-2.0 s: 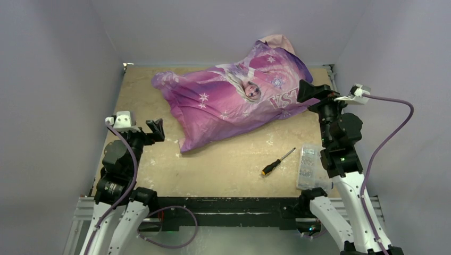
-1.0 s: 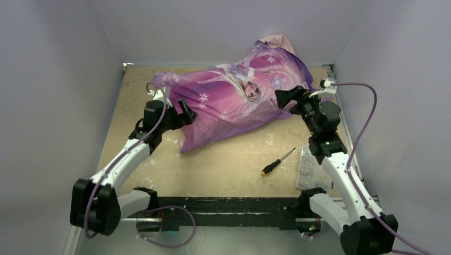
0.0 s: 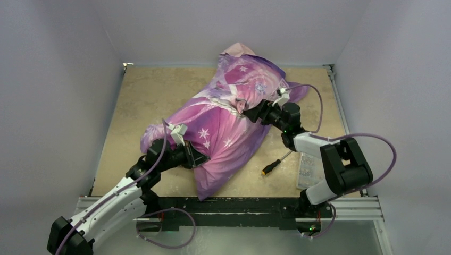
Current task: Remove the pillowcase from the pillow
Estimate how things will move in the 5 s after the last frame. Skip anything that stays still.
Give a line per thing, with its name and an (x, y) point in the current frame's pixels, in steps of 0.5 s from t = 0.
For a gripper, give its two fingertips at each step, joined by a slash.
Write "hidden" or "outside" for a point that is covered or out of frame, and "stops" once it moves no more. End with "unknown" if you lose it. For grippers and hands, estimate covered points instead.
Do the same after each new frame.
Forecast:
pink and purple pillowcase: (223, 118) (209, 125) (209, 127) (216, 125) (229, 121) (245, 109) (206, 125) (206, 129) (205, 129) (204, 129) (200, 127)
robot's left gripper: (209, 158)/(210, 158) (206, 145)/(216, 148) (181, 123)/(200, 122) (180, 133)/(197, 131) (198, 133)/(212, 130) (197, 131)/(212, 130) (148, 130)/(167, 127) (135, 134)/(155, 128) (161, 131)/(181, 129) (179, 95)/(200, 93) (164, 114)/(180, 105)
robot's right gripper: (244, 111)/(254, 113) (237, 99)/(239, 99) (242, 106)/(255, 106) (229, 120)/(235, 119) (238, 98)/(238, 97) (225, 76)/(225, 75) (172, 121)/(176, 119) (165, 106)/(181, 95) (199, 137)/(216, 128) (199, 140)/(215, 131) (195, 151)/(207, 141)

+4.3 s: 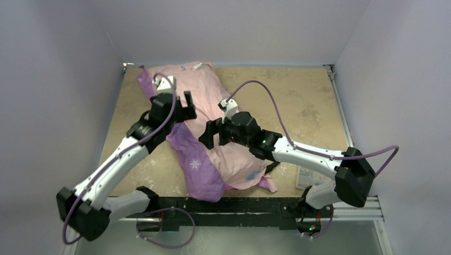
pink and purple pillowcase: (205, 130) (201, 127) (198, 125) (195, 123) (194, 124) (186, 122) (176, 119) (180, 123) (183, 125) (189, 128) (201, 119)
black and yellow screwdriver: (278, 162) (279, 159) (280, 156) (280, 154) (280, 154) hidden hidden (298, 140) (300, 138) (302, 137) hidden
robot's left gripper: (173, 109)/(194, 107) (170, 108)/(187, 101) (158, 128)/(174, 118) (160, 121)/(177, 114) (156, 89)/(174, 82) (153, 105)/(169, 95) (155, 127)/(167, 117) (180, 126)/(195, 122) (140, 107)/(158, 96) (160, 122)/(175, 114) (199, 146)/(212, 145)
robot's right gripper: (199, 138)/(216, 130) (198, 149)/(210, 139) (193, 125)/(207, 121) (205, 99)/(220, 94) (215, 152)/(227, 145) (212, 158)/(226, 155) (219, 95)/(234, 97) (228, 77)/(244, 79) (228, 129)/(241, 128) (214, 120)/(224, 118) (214, 80)/(226, 79)

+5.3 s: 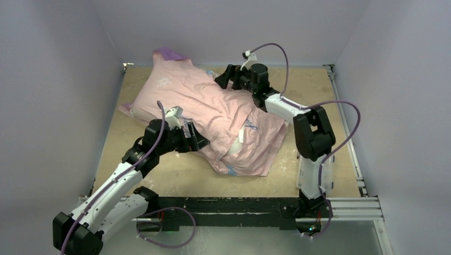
pink and purple pillowcase: (207, 113) (207, 113) (207, 113) (206, 113) (206, 113) (199, 109) (193, 104) (193, 104) (192, 104) (191, 104) (184, 108)
white pillow: (207, 115) (207, 115) (207, 115) (207, 115) (207, 115) (202, 111) (197, 107) hidden hidden hidden (185, 105)
robot's left gripper: (195, 142)/(209, 141) (203, 135)/(220, 135) (213, 124)/(232, 127) (216, 124)/(236, 129) (217, 127)/(237, 130) (198, 125)/(216, 122) (182, 121)/(200, 114) (213, 125)/(234, 127) (218, 128)/(238, 131) (224, 126)/(226, 126) (203, 121)/(204, 121)
robot's right gripper: (216, 79)/(230, 78) (248, 82)/(266, 85) (240, 109)/(257, 114) (245, 119)/(261, 128) (245, 127)/(259, 137) (252, 130)/(258, 137) (249, 135)/(249, 135) (240, 133)/(240, 133) (241, 135)/(241, 135) (240, 135)/(240, 135) (233, 133)/(233, 133)

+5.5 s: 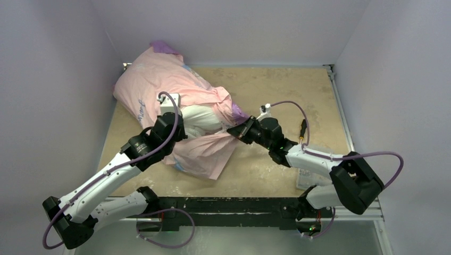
pink and purple pillowcase: (179, 108) (176, 110) (174, 112) (173, 114) (172, 114) (171, 115) (171, 116) (172, 115) (175, 112) stops
robot's left gripper: (179, 122)/(180, 122) (158, 121)/(160, 121) (161, 123)/(162, 123) (190, 124)/(191, 124) (188, 127)/(189, 127) (176, 125)/(177, 125) (167, 123)/(168, 123) (191, 109)/(192, 109) stops
robot's right gripper: (230, 130)/(230, 130) (252, 122)/(253, 122) (257, 113)/(263, 116) (220, 111)/(230, 113) (210, 115)/(219, 117) (228, 124)/(228, 124) (232, 121)/(232, 121) (242, 105)/(251, 108) (213, 122)/(229, 114) (201, 129)/(214, 110) (198, 131)/(208, 112)

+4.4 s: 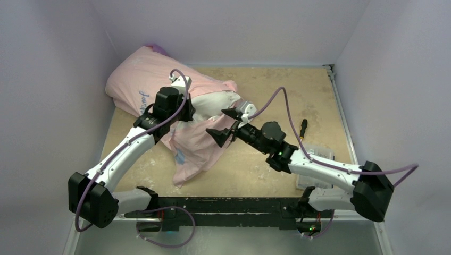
white pillow: (178, 101) (178, 101) (178, 101) (178, 103) (176, 106) (177, 106) (177, 104) (177, 107) (180, 117) stops
robot's left gripper: (193, 109)/(194, 109) (193, 109)/(194, 109) (194, 110)/(195, 110) (192, 114)/(193, 115) (188, 113)/(189, 113) (176, 107)/(177, 107) (182, 105)/(183, 105) (191, 109)/(192, 110) (160, 98)/(178, 99) (136, 104)/(156, 99) (141, 104)/(160, 100)
robot's right gripper: (206, 128)/(221, 110) (199, 133)/(209, 114) (193, 133)/(200, 114) (192, 141)/(192, 140) (189, 165)/(189, 165) (192, 164)/(192, 164) (212, 129)/(213, 128) (213, 119)/(228, 111) (195, 125)/(213, 114) (190, 138)/(208, 129) (194, 134)/(197, 133)

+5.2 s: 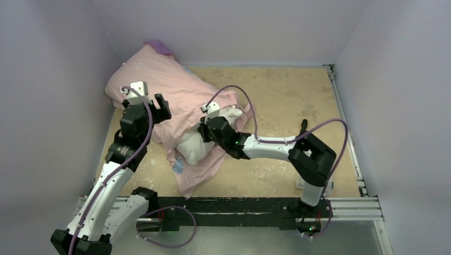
pink and purple pillowcase: (176, 116) (179, 116) (182, 116) (191, 117) (197, 118) (187, 119) (180, 120) (176, 120) (164, 133) (160, 144) (167, 142)
white pillow: (180, 115) (183, 114) (185, 114) (199, 119) (211, 127) (200, 128) (192, 129) (192, 128) (193, 133) stops
robot's left gripper: (148, 104)/(167, 101) (175, 109)/(192, 112) (191, 120)/(206, 127) (183, 116)/(184, 116) (169, 112)/(169, 112) (164, 112)/(176, 111) (195, 97)/(211, 103) (210, 99)/(222, 107) (171, 95)/(172, 95) (167, 98)/(169, 98) (184, 89)/(197, 90)
robot's right gripper: (200, 128)/(200, 128) (214, 121)/(214, 121) (214, 125)/(214, 124) (218, 125)/(218, 125) (240, 126)/(240, 126) (216, 129)/(216, 128) (210, 137)/(211, 136) (212, 139)/(212, 139) (223, 135)/(224, 135) (234, 132)/(234, 131) (221, 128)/(222, 128)

